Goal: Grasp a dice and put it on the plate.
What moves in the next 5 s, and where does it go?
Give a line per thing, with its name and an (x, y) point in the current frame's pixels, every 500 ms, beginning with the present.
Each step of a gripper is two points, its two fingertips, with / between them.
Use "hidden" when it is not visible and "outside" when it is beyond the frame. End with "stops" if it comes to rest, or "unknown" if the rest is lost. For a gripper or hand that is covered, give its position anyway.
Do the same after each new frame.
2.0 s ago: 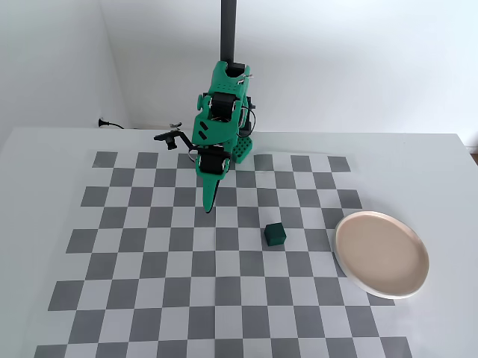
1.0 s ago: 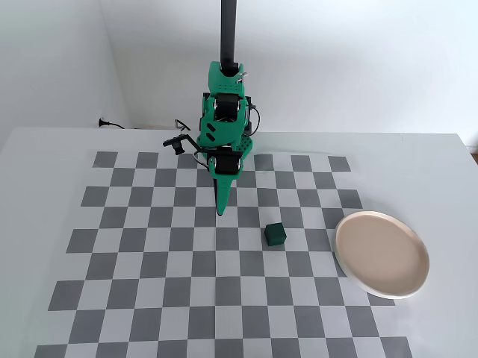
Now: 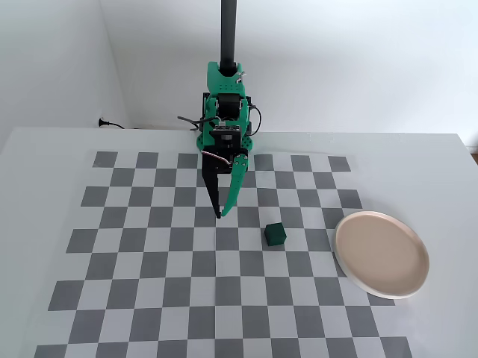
gripper: (221, 219)/(221, 219) (236, 219)/(253, 216) (250, 217)/(269, 213) (265, 216)/(285, 209) (263, 224)/(282, 216) (273, 236)/(294, 226) (279, 245)/(300, 236) (278, 248)/(299, 238) (276, 242)/(296, 233) (274, 243)/(295, 235) (274, 249)/(295, 240)

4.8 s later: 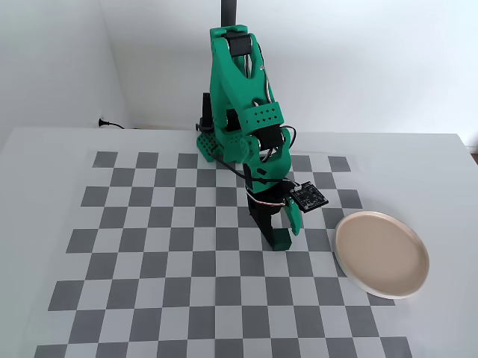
dark green cube dice: (281, 239) (281, 238) (282, 237) (296, 225) (331, 197) (362, 225) (385, 251) stops
gripper: (275, 247)/(295, 238) (272, 250)/(293, 242) (273, 251)/(285, 246) (287, 231)/(298, 225) (324, 210)/(334, 202) (355, 236)/(364, 227) (378, 261)/(387, 252) (375, 257)/(391, 241) (374, 209)/(388, 198) (324, 161)/(325, 160) (259, 169)/(259, 169)

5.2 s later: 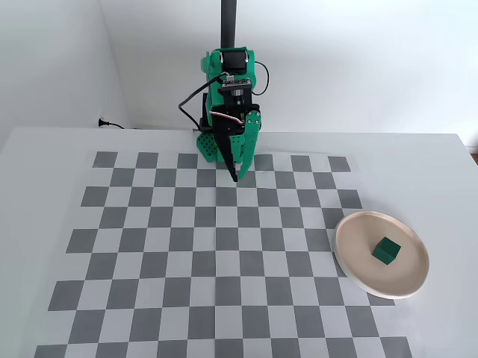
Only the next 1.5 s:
gripper: (239, 183)/(239, 183) (219, 217)/(219, 217) (214, 217)/(214, 217) (217, 216)/(215, 218)

